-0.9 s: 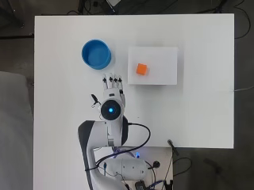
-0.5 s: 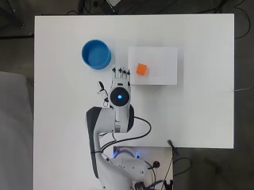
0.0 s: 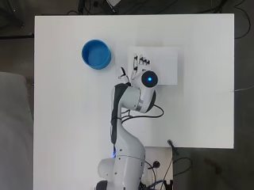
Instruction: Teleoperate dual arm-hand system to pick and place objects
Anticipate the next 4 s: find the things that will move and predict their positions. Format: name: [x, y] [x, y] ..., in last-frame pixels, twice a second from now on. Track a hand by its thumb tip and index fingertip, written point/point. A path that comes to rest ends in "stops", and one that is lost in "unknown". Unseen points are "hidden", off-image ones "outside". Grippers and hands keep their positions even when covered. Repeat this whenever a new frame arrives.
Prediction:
orange cube: hidden [142, 69] [136, 68] [131, 67] [100, 60] [85, 55] [94, 42] [105, 21] [112, 8]
blue bowl: [96, 54] [96, 54] [96, 54] [96, 54] [96, 54] [96, 54] [99, 43] [105, 25] [108, 14]
white box: [153, 66] [153, 66] [151, 68] [150, 69] stops
five-fingered robot hand: [121, 67]/[136, 54] [131, 70]/[145, 59] [129, 71]/[141, 60] [128, 72]/[136, 61] [101, 66]/[104, 53] [86, 60]/[87, 47] [90, 56]/[95, 43] [93, 52]/[106, 37] [95, 49]/[112, 33]

